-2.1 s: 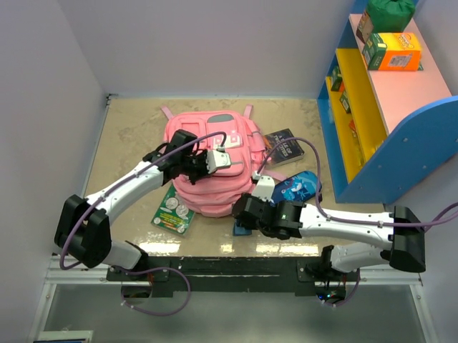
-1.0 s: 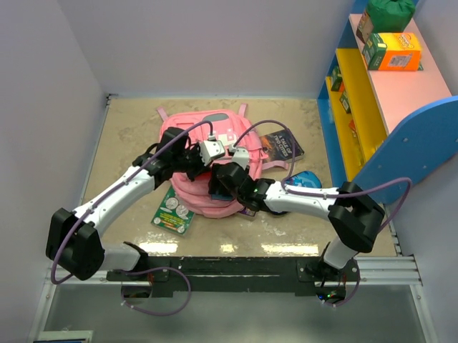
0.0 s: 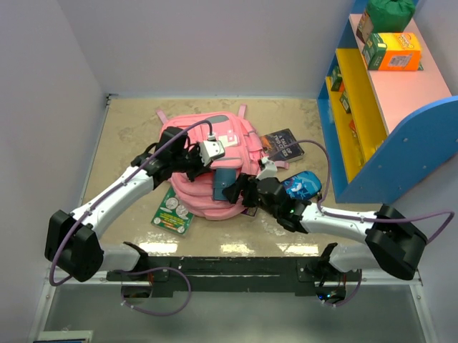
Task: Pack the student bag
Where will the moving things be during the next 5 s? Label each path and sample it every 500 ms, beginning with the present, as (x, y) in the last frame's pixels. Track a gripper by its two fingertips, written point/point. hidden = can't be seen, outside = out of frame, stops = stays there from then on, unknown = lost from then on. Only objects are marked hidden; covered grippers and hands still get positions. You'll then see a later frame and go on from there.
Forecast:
pink backpack: (211, 165) (211, 165) (203, 162) stops
small teal wallet: (225, 184) (223, 184) (218, 182) (221, 181) (221, 181) hidden hidden (217, 167) (217, 167) (214, 165) hidden
robot's right gripper: (224, 191)/(240, 192) (226, 184)/(237, 187) (222, 181)/(233, 185) (233, 177)/(241, 180) (239, 193)/(239, 193) (229, 194)/(229, 194) (214, 177)/(214, 177) (215, 176)/(215, 176) (225, 178)/(225, 178) (218, 179)/(218, 179) (217, 170)/(218, 170)

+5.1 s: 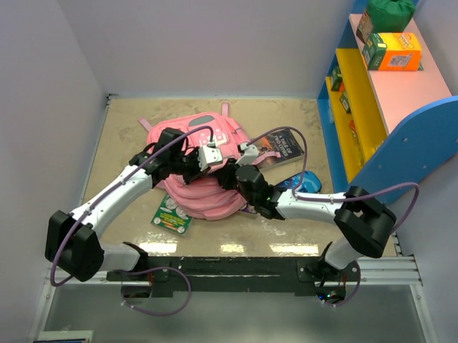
pink backpack: (202, 165) (203, 165) (203, 165) (203, 165) (204, 165) (208, 167) (212, 169) (213, 171) stops
robot's left gripper: (208, 174)/(209, 177) (205, 160)/(205, 176) (169, 169)/(170, 181) (182, 175)/(178, 189) (182, 181)/(181, 181) (189, 174)/(189, 174) (195, 178)/(195, 178) (196, 180)/(196, 180) (197, 183)/(197, 184) (198, 186)/(198, 186) (199, 188)/(199, 188)
robot's right gripper: (216, 170)/(219, 170) (227, 177)/(236, 176) (192, 184)/(204, 177) (206, 197)/(216, 193) (210, 196)/(219, 193) (207, 196)/(219, 194) (190, 196)/(202, 195) (195, 192)/(206, 192) (196, 187)/(205, 188) (207, 190)/(207, 190) (227, 195)/(227, 195)

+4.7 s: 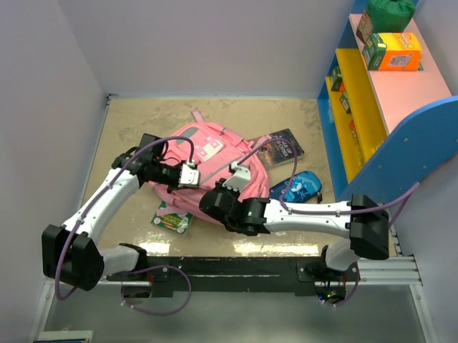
pink backpack: (211, 172) (210, 173) (210, 174) (210, 173) (211, 174) (211, 175) (205, 175) (201, 176) stops
robot's left gripper: (199, 187)/(199, 187) (198, 188)/(198, 188) (200, 187)/(200, 187) (201, 187)/(201, 187) (201, 188)/(200, 188) (201, 190)/(201, 190) (200, 193)/(200, 193) (195, 200)/(194, 201) (219, 183)/(218, 194) (230, 183)/(231, 194) (228, 176)/(232, 193)
robot's right gripper: (211, 192)/(211, 192) (234, 196)/(234, 196) (215, 190)/(225, 192) (207, 195)/(215, 196) (214, 195)/(214, 195) (224, 197)/(224, 197) (241, 183)/(241, 183) (252, 169)/(252, 169) (247, 176)/(247, 176) (254, 173)/(255, 173) (257, 175)/(258, 175)

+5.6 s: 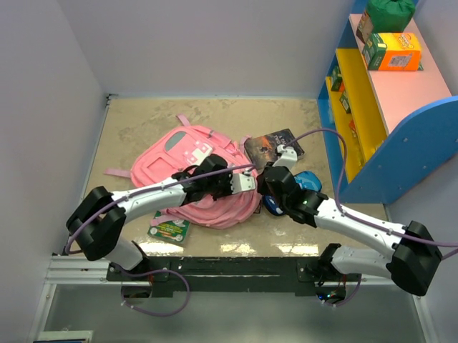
pink backpack: (198, 177) (202, 182) (204, 184) (205, 183) (205, 183) (205, 183) (200, 183) (199, 187) (200, 186) (198, 186) (196, 189)
purple book with coin pictures: (238, 194) (241, 201) (242, 204) stops
robot's left gripper: (230, 188)/(230, 188) (218, 193)/(218, 193) (217, 192)/(217, 192) (218, 190)/(218, 190) (218, 190)/(218, 190) (218, 193)/(218, 193) (214, 197)/(214, 197) (209, 200)/(209, 200) (207, 187)/(207, 187) (194, 194)/(194, 194) (190, 198)/(190, 198)
robot's right gripper: (258, 177)/(258, 177) (251, 180)/(255, 180) (231, 195)/(242, 193) (225, 196)/(236, 195) (231, 195)/(231, 195) (241, 192)/(241, 192) (239, 184)/(239, 184) (234, 176)/(250, 173) (249, 187)/(261, 186) (238, 186)/(249, 178) (228, 197)/(234, 189)

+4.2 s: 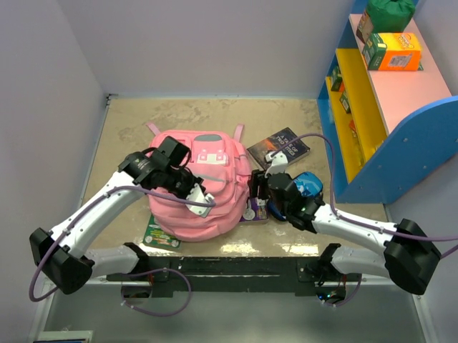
pink backpack: (200, 185) (197, 188) (195, 190) (193, 192) (194, 193) (195, 193) (194, 193) (194, 193) (193, 194) (196, 192) (202, 190)
robot's left gripper: (199, 190)/(199, 190) (191, 197)/(191, 197) (189, 199)/(189, 199) (188, 199)/(188, 199) (190, 200)/(190, 200) (192, 200)/(192, 200) (191, 200)/(191, 200) (188, 202)/(188, 202) (188, 203)/(188, 203) (191, 202)/(191, 202) (197, 200)/(197, 200)
robot's right gripper: (248, 182)/(262, 178) (231, 191)/(237, 183) (229, 199)/(236, 189) (231, 199)/(234, 195) (233, 195)/(233, 195) (234, 202)/(234, 202) (233, 206)/(241, 198) (228, 203)/(235, 194) (227, 199)/(227, 199) (230, 199)/(230, 199) (233, 213)/(233, 213)

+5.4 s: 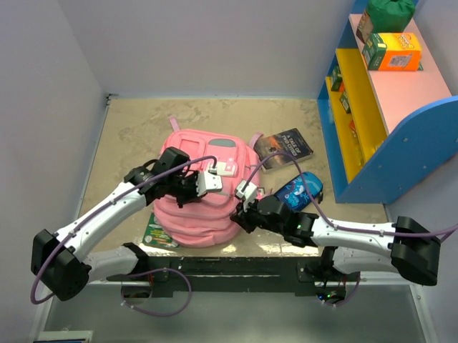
pink backpack: (205, 188) (212, 186) (214, 182) (213, 178) (211, 175) (208, 169) (208, 168) (207, 169) stops
blue pencil case: (296, 196) (299, 195) (305, 193) (307, 192) (308, 192) (308, 191) (307, 192) (308, 194) (306, 193) (272, 183) (245, 171)
purple book with coin pictures: (243, 206) (248, 204) (252, 202) stops
robot's left gripper: (201, 199)/(201, 199) (214, 191)/(214, 191) (227, 185)/(227, 185) (224, 177)/(224, 177) (221, 159)/(221, 159) (212, 158)/(212, 158) (212, 158)/(212, 158) (211, 159)/(211, 159) stops
robot's right gripper: (230, 218)/(230, 218) (215, 216)/(215, 216) (188, 217)/(188, 217) (173, 214)/(178, 208) (215, 206)/(236, 202) (283, 190)/(306, 202) (290, 193)/(310, 201) (292, 195)/(310, 202) (294, 196)/(298, 198) (261, 185)/(266, 186) (240, 190)/(245, 189)

